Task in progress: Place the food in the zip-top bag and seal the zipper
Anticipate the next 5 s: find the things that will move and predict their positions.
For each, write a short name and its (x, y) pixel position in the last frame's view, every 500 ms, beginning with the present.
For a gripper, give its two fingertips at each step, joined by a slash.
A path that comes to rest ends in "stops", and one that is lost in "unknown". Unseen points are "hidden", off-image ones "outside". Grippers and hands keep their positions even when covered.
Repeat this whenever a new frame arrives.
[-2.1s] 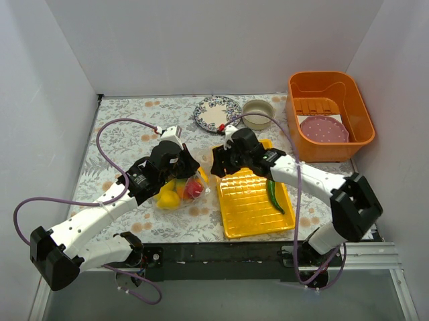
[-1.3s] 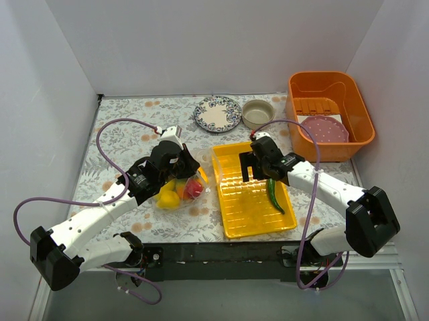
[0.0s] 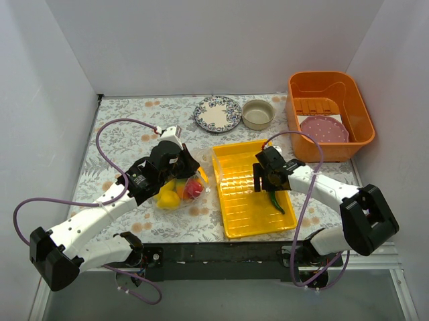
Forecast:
green chili pepper: (272, 193) (263, 189) (255, 186) (250, 183) (248, 183) (244, 176) (233, 170) (220, 169) (208, 171) (201, 170) (197, 168)
robot's right gripper: (259, 189)/(277, 188) (258, 187)/(264, 187) (242, 176)/(252, 175) (244, 184)/(254, 182) (247, 186)/(251, 185) (243, 182)/(247, 181) (231, 174)/(235, 173) (220, 176)/(222, 175) (209, 172)/(211, 170) (199, 176)/(202, 174) (195, 168)/(198, 166)

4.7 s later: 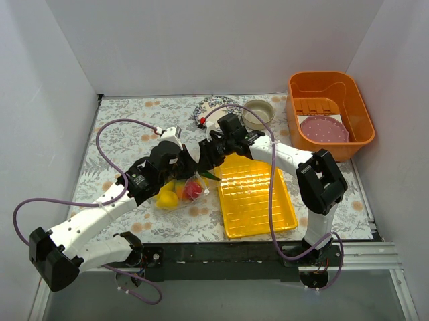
green chili pepper: (198, 169) (196, 167) (195, 165) (194, 164) (193, 162) (191, 162) (188, 162) stops
robot's right gripper: (196, 171)/(199, 168) (194, 167)/(197, 165) (192, 164)/(199, 161) (201, 167)/(209, 162) (205, 174)/(212, 168) (206, 171)/(208, 169) (198, 164)/(200, 162) (195, 168)/(200, 164) (213, 163)/(221, 159) (216, 169)/(225, 167) (214, 170)/(219, 169)

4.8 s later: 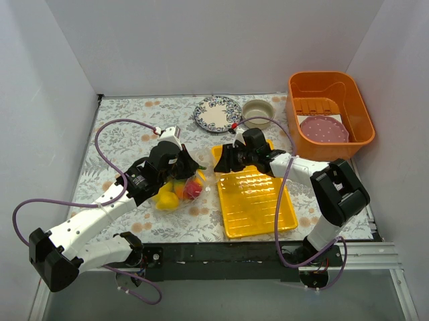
green chili pepper: (186, 162) (186, 162) (186, 162) (186, 162) (186, 162) (187, 162) (190, 163) (193, 163) stops
clear zip-top bag with food: (185, 179) (185, 179) (185, 179) (185, 179) (186, 179) (188, 178) (190, 178) (192, 178) (193, 179) stops
robot's left gripper: (197, 164)/(198, 164) (197, 164)/(198, 164) (198, 165)/(199, 165) (198, 165)/(199, 165) (198, 165)/(199, 165) (199, 165)/(200, 165) (205, 170)/(207, 170) (214, 180)/(217, 179) (198, 169)/(214, 168) (191, 175)/(208, 173) (191, 194)/(206, 191)
robot's right gripper: (214, 169)/(221, 168) (215, 170)/(217, 169) (217, 166)/(218, 166) (216, 168)/(222, 168) (217, 172)/(218, 172) (217, 169)/(217, 169) (218, 169)/(218, 169) (219, 169)/(219, 169) (220, 165)/(230, 166) (217, 142)/(227, 144) (212, 145)/(222, 147)

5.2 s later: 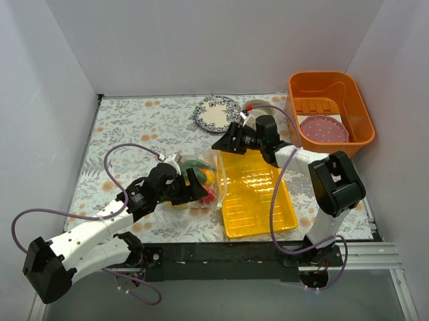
robot's left gripper: (193, 197)/(207, 193) (200, 200)/(213, 197) (202, 203)/(215, 200) (206, 207)/(217, 205) (208, 202)/(220, 196) (204, 207)/(213, 199) (210, 207)/(216, 202) (209, 201)/(209, 200) (195, 198)/(195, 197) (196, 202)/(197, 201) (200, 196)/(201, 195)
robot's right gripper: (212, 147)/(222, 149) (216, 151)/(216, 151) (221, 148)/(221, 148) (222, 149)/(222, 149) (223, 149)/(223, 149) (224, 146)/(224, 146) (225, 148)/(225, 148) (225, 148)/(225, 148) (225, 150)/(225, 150) (229, 148)/(240, 151) (215, 175)/(227, 178)

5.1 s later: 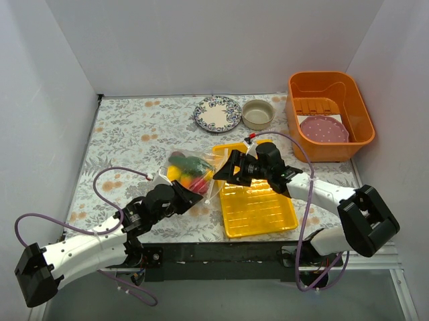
robot's left gripper: (200, 197)/(202, 196) (202, 200)/(203, 199) (202, 202)/(204, 201) (198, 206)/(204, 200) (203, 199)/(204, 197) (201, 198)/(202, 197) (197, 199)/(197, 199) (198, 198)/(198, 198) stops
robot's right gripper: (214, 176)/(227, 181) (213, 177)/(226, 182) (216, 179)/(216, 179) (215, 176)/(215, 176) (215, 175)/(215, 175) (215, 176)/(215, 176) (213, 176)/(213, 176) (214, 176)/(221, 179) (208, 199)/(214, 202) (206, 200)/(210, 202) (206, 201)/(208, 202)

